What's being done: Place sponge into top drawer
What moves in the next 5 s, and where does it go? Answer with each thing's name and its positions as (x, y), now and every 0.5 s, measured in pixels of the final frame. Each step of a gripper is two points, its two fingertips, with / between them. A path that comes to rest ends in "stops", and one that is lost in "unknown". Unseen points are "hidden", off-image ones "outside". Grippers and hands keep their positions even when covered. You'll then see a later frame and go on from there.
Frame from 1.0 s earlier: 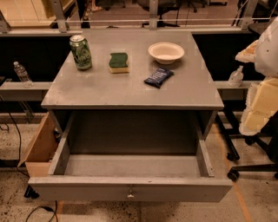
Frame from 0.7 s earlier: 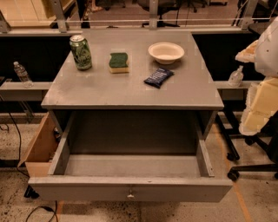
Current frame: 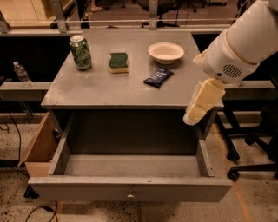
robot gripper: (189, 122)/(195, 61) (180, 119)/(188, 60) (156, 109)/(170, 59) (138, 98)/(155, 56) (120, 87)/(139, 53) (107, 78)/(127, 50) (102, 74)/(122, 48) (100, 71)/(120, 47) (103, 72)/(121, 49) (108, 73)/(119, 57) (108, 74)/(118, 59)

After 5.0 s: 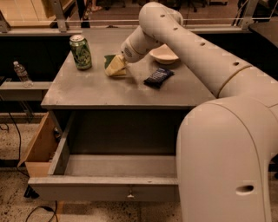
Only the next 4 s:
green and yellow sponge: (115, 65) (111, 61) (110, 75) (112, 97) (113, 120) (118, 135) (120, 141) (120, 142) (119, 144)
robot gripper: (108, 74)/(118, 59) (107, 72)/(115, 56) (111, 86)/(116, 69) (117, 110)/(119, 90) (124, 134)/(121, 111) (127, 149)/(125, 128) (128, 156)/(126, 134) (128, 158)/(126, 135) (128, 159)/(125, 136)

